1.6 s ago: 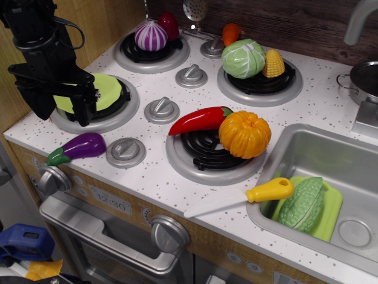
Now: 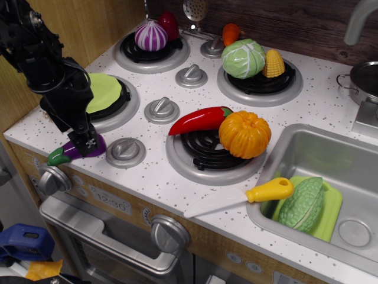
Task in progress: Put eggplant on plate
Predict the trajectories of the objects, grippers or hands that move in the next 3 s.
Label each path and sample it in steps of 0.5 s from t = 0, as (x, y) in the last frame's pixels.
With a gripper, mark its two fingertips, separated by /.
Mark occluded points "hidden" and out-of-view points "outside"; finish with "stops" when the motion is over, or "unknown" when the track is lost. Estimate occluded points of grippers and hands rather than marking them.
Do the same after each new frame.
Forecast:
purple toy eggplant: (80, 148) (80, 148) (80, 148) (81, 149) (82, 150) (68, 119) (60, 100)
black robot gripper: (63, 131)/(86, 156) (67, 137)/(86, 159) (70, 143)/(87, 163) (73, 143)/(88, 162) (76, 144)/(89, 160) (64, 114)/(76, 128) (57, 96)/(67, 108)

